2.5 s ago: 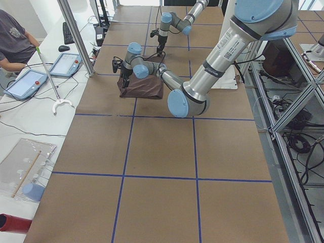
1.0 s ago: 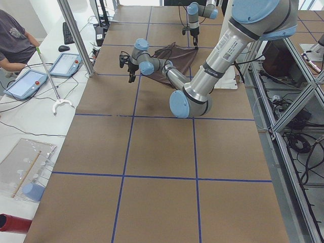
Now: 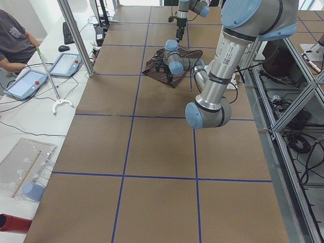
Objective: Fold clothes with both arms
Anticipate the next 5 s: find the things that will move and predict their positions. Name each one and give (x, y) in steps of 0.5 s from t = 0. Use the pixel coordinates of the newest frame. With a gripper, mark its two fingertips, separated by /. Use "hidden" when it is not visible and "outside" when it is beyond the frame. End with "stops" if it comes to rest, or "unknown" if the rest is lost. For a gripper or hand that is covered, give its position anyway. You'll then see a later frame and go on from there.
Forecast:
dark brown cloth: (170, 66) (170, 66) (170, 66) (170, 66) (164, 68) (155, 72) (149, 74) stops
robot's left gripper: (167, 83)/(165, 74) (172, 86)/(168, 78) (170, 86)/(168, 82) (170, 85)/(170, 84) (157, 85)/(157, 85) (131, 85)/(131, 85) (117, 78)/(117, 78) (115, 77)/(115, 76) (117, 81)/(119, 72) (129, 80)/(131, 70) (136, 75)/(139, 64)
robot's right gripper: (178, 44)/(181, 41) (172, 42)/(175, 40) (171, 42)/(175, 40) (171, 42)/(175, 40) (171, 42)/(175, 40) (171, 42)/(175, 40) (171, 43)/(175, 40) (171, 43)/(174, 41) (169, 47)/(171, 44) (165, 56)/(168, 51) (173, 63)/(174, 56)

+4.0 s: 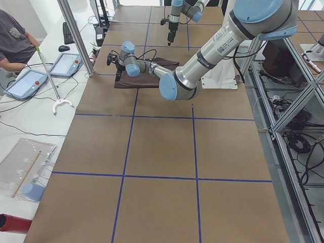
robot's left gripper: (117, 81)/(119, 72) (129, 80)/(131, 70) (136, 75)/(138, 64) (138, 75)/(140, 65) (139, 75)/(141, 65) (139, 75)/(141, 65) (139, 75)/(141, 65) (140, 75)/(142, 65) (141, 74)/(143, 64) (154, 78)/(154, 68) (175, 80)/(169, 71)
robot's right gripper: (169, 47)/(172, 43) (165, 56)/(168, 51) (173, 63)/(174, 56) (176, 65)/(177, 58) (177, 65)/(178, 58) (177, 64)/(179, 56) (175, 62)/(177, 54) (172, 59)/(174, 51) (168, 54)/(170, 47) (165, 52)/(167, 46) (165, 51)/(167, 45)

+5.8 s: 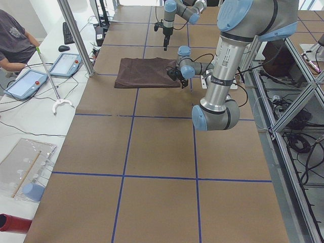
robot's left gripper: (182, 88)/(175, 81) (182, 89)/(175, 82) (181, 89)/(174, 82) (179, 88)/(175, 83) (177, 85)/(177, 84) stops
robot's right gripper: (165, 51)/(167, 45) (165, 51)/(167, 45) (165, 51)/(167, 45) (165, 51)/(167, 45) (166, 50)/(167, 45) (166, 50)/(169, 45) (173, 57)/(177, 52) (172, 62)/(177, 57) (169, 64)/(175, 59) stops

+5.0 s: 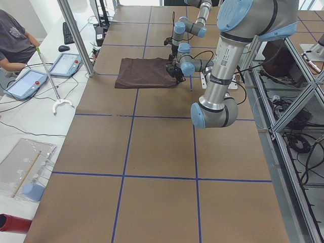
dark brown cloth: (147, 73) (147, 73) (147, 73) (148, 73) (149, 73) (150, 73) (154, 75) (157, 76) (153, 76) (150, 76) (147, 76)
robot's left gripper: (177, 83)/(177, 83) (177, 83)/(177, 83) (177, 83)/(177, 83) (177, 84)/(177, 83) (177, 83)/(177, 83) (181, 78)/(181, 78) (191, 73)/(191, 73) (182, 71)/(182, 71) (161, 74)/(161, 74) (144, 75)/(144, 75) (124, 87)/(122, 81)
robot's right gripper: (171, 64)/(177, 59) (172, 65)/(177, 60) (173, 64)/(176, 62) (174, 64)/(176, 63) (174, 63)/(174, 63) (176, 60)/(176, 60) (183, 56)/(183, 56) (174, 57)/(175, 57) (157, 59)/(158, 59) (142, 62)/(143, 62) (132, 60)/(136, 58)

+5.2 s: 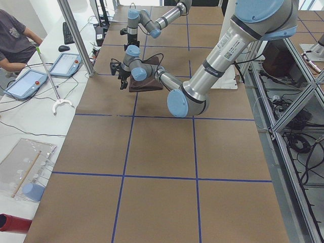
robot's left gripper: (121, 89)/(119, 80) (120, 91)/(119, 81) (105, 99)/(107, 88) (101, 100)/(103, 89) (101, 101)/(103, 90) (101, 101)/(103, 90) (101, 101)/(103, 90) (107, 97)/(108, 86) (125, 90)/(126, 79) (131, 88)/(131, 78) (133, 87)/(134, 80)
robot's right gripper: (129, 57)/(135, 54) (130, 53)/(136, 49) (140, 65)/(144, 58) (146, 74)/(149, 67) (141, 78)/(144, 70) (132, 78)/(135, 70) (122, 74)/(125, 68) (119, 69)/(121, 62) (118, 50)/(121, 44) (122, 38)/(124, 33) (123, 38)/(125, 32)

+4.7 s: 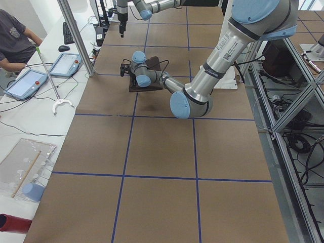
dark brown cloth: (146, 75) (146, 75) (146, 75) (145, 76) (143, 77) (141, 77) stops
robot's left gripper: (133, 87)/(133, 79) (132, 87)/(133, 81) (132, 88)/(132, 82) (131, 89)/(132, 84) (131, 87)/(131, 86) (124, 87)/(124, 87) (121, 90)/(121, 88) (113, 97)/(115, 87) (105, 113)/(111, 102) (99, 146)/(113, 135) (112, 173)/(125, 159)
robot's right gripper: (123, 38)/(124, 32) (123, 38)/(125, 32) (123, 38)/(125, 32) (124, 38)/(125, 32) (124, 38)/(126, 32) (125, 38)/(127, 32) (125, 37)/(127, 32) (130, 31)/(132, 26) (144, 16)/(144, 11) (158, 2)/outside outside

